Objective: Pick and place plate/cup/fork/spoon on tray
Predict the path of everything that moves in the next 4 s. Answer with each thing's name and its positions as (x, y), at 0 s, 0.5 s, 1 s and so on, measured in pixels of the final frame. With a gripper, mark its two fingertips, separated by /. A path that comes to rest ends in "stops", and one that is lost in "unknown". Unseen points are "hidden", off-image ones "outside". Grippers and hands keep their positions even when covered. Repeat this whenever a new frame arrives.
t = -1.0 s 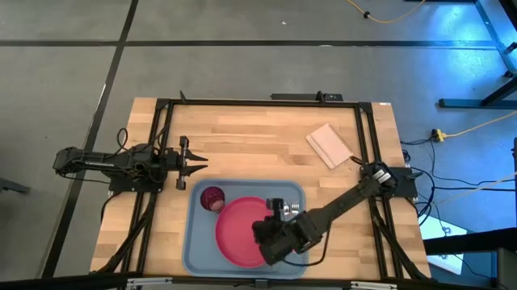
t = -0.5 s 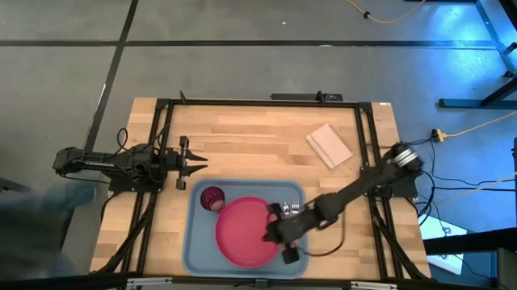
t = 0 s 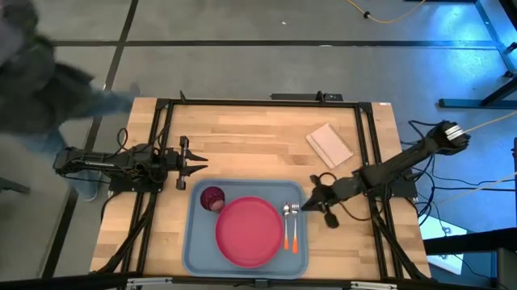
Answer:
robot's right gripper: (301, 211)/(300, 210) (313, 206)/(313, 205) (316, 193)/(316, 192) (318, 172)/(317, 171) (323, 166)/(323, 165) stops

